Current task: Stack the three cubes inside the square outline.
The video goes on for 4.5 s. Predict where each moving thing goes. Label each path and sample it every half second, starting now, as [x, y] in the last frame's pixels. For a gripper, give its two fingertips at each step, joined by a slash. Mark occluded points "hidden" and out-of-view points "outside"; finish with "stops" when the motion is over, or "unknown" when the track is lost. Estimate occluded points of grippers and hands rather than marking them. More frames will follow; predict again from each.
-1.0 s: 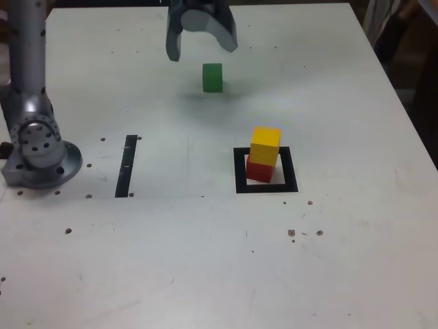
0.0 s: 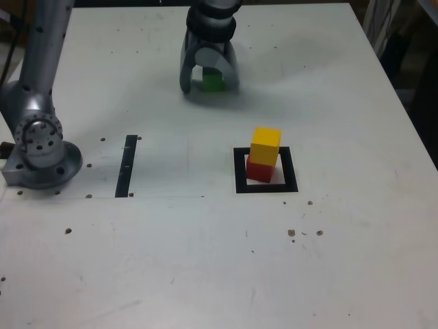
green cube: [213, 78] [210, 78] [207, 63] [226, 59] [258, 96] [265, 113] [269, 126] stops
gripper: [218, 93]/[193, 88] [206, 90]/[199, 89] [198, 75]/[194, 74] [214, 70]/[209, 69] [252, 116]/[247, 115] [257, 132]/[252, 131] [277, 141]/[254, 136] [299, 151]/[246, 138] [302, 108]/[235, 98] [222, 73]/[153, 66]

